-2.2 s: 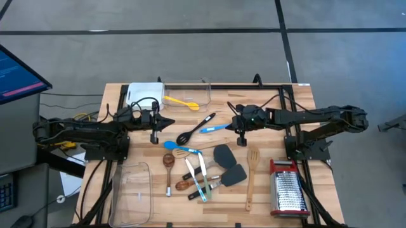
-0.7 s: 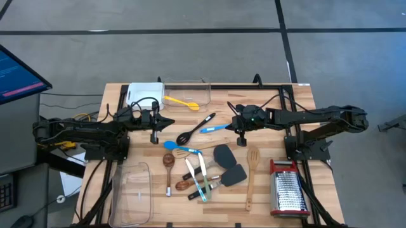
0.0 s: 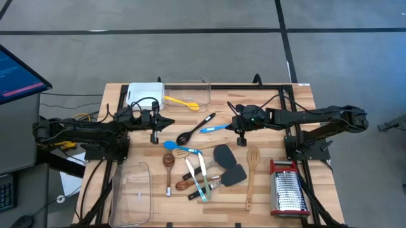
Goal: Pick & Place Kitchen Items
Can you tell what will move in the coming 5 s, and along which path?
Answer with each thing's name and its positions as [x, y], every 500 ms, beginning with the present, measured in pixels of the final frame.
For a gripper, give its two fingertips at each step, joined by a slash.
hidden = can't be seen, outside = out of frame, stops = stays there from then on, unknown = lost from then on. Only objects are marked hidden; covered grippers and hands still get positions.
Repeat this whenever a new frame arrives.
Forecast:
robot's left gripper: [175, 121]/[175, 121] [175, 121]/[175, 121] [171, 117]/[171, 118] [182, 116]/[182, 116] [202, 116]/[202, 116] [203, 119]/[203, 119] [207, 117]/[207, 117] [226, 117]/[226, 117] [216, 128]/[216, 128] [202, 142]/[202, 142] [192, 145]/[192, 145]
robot's right gripper: [225, 128]/[225, 128] [222, 123]/[222, 123] [221, 123]/[221, 123] [228, 123]/[228, 123] [239, 125]/[239, 125] [253, 117]/[253, 116] [255, 112]/[255, 111] stops

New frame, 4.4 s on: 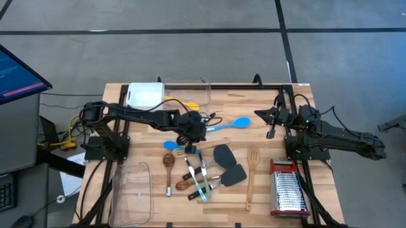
robot's left gripper: [205, 140]/[205, 141] [192, 146]/[192, 146] [186, 149]/[186, 149] [188, 149]/[188, 149] stops

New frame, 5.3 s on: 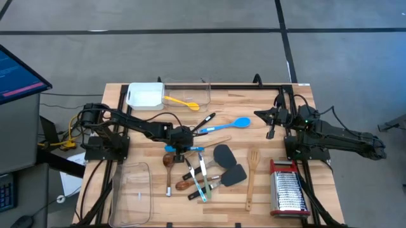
small blue spoon: [182, 148] [182, 148] [180, 145] [179, 130] [179, 113] [182, 96] [183, 86] [185, 85] [186, 89] stops
robot's left gripper: [188, 150]/[188, 150] [188, 150]/[188, 151] [187, 147]/[187, 148] [187, 128]/[187, 129] [182, 112]/[182, 113] [187, 92]/[187, 93] [188, 85]/[188, 86] [190, 81]/[190, 82] [191, 88]/[191, 88] stops

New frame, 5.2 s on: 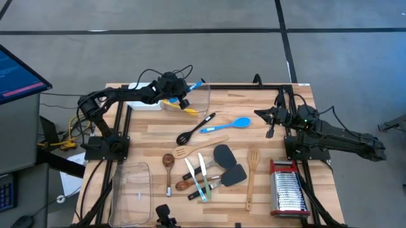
robot's left gripper: [189, 90]/[190, 91] [188, 88]/[188, 89] [186, 93]/[186, 93] [186, 93]/[186, 94] [187, 90]/[188, 93] [190, 86]/[190, 86] [194, 106]/[194, 106] [187, 118]/[187, 118] [185, 121]/[185, 121] [187, 114]/[187, 114] [192, 112]/[192, 113]

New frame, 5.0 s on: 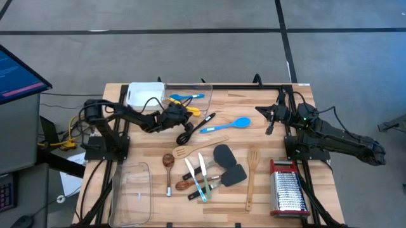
robot's left gripper: [192, 112]/[192, 113] [200, 111]/[200, 111] [200, 111]/[200, 111] [196, 117]/[196, 117] [199, 117]/[199, 117] [198, 117]/[198, 117] [198, 120]/[198, 120] [200, 128]/[200, 128] [200, 127]/[200, 128] [200, 122]/[200, 122] [218, 121]/[218, 121]

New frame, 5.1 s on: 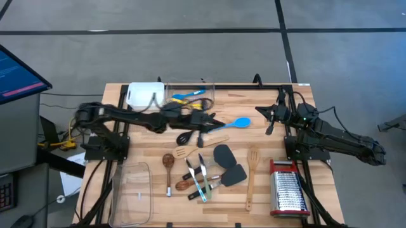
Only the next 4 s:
robot's left gripper: [226, 124]/[226, 124] [251, 141]/[251, 141] [260, 165]/[260, 165] [236, 169]/[236, 169] [216, 168]/[216, 168] [209, 178]/[209, 178] [209, 179]/[209, 179] [202, 178]/[202, 178] [204, 176]/[204, 176]

